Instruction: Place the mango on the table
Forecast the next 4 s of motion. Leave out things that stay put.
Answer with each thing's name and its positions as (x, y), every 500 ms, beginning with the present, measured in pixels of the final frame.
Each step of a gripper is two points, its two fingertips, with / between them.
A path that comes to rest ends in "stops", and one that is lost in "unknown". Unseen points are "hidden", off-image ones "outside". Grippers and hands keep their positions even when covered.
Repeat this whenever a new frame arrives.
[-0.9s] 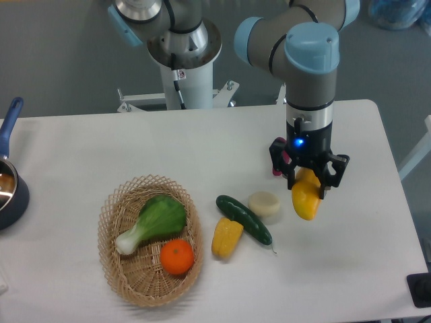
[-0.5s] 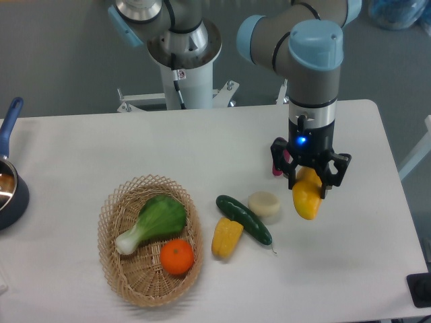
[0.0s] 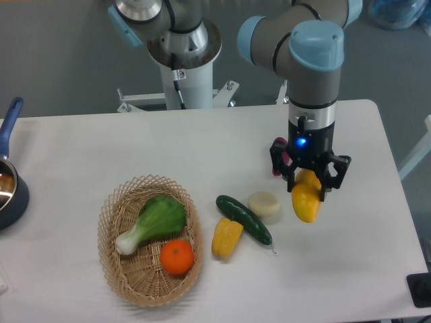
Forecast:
yellow mango: (306, 196) (311, 205) (325, 228) (318, 255) (309, 258) (302, 261) stops
gripper: (313, 198)/(298, 194) (316, 208)/(302, 204) (335, 230)/(320, 226) (323, 258)/(309, 253) (314, 264)/(302, 257) (310, 260)/(299, 252) (316, 264)/(293, 247) (325, 267)/(293, 244) (376, 237)/(336, 218)

